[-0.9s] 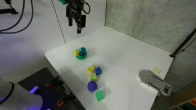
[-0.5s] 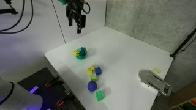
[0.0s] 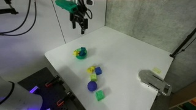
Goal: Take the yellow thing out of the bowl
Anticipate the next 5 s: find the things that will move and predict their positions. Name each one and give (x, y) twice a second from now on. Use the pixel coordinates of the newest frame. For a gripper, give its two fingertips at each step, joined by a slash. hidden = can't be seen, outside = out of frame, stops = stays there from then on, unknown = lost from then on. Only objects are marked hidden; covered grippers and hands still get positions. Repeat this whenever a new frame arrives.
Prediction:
yellow spiky toy: (76, 53) (76, 53) (76, 53) (76, 53) (76, 53) (76, 53) (76, 53) (76, 52) (80, 50) (88, 56) (97, 65)
gripper: (82, 34)/(74, 29) (84, 39)/(77, 35) (82, 45)/(76, 41) (80, 50)/(75, 45) (80, 51)/(75, 46) (78, 54)/(73, 49) (77, 56)/(73, 52) (76, 54)/(74, 52) (78, 49)/(76, 48) (89, 57)/(86, 55) (97, 67)/(95, 64)

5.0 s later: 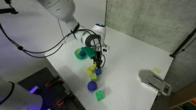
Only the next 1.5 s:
yellow spiky toy: (97, 65) (103, 79) (103, 80) (104, 81)
gripper: (97, 67)/(95, 64) (99, 66)/(94, 60) (96, 62)/(90, 56) (92, 53)/(85, 48)

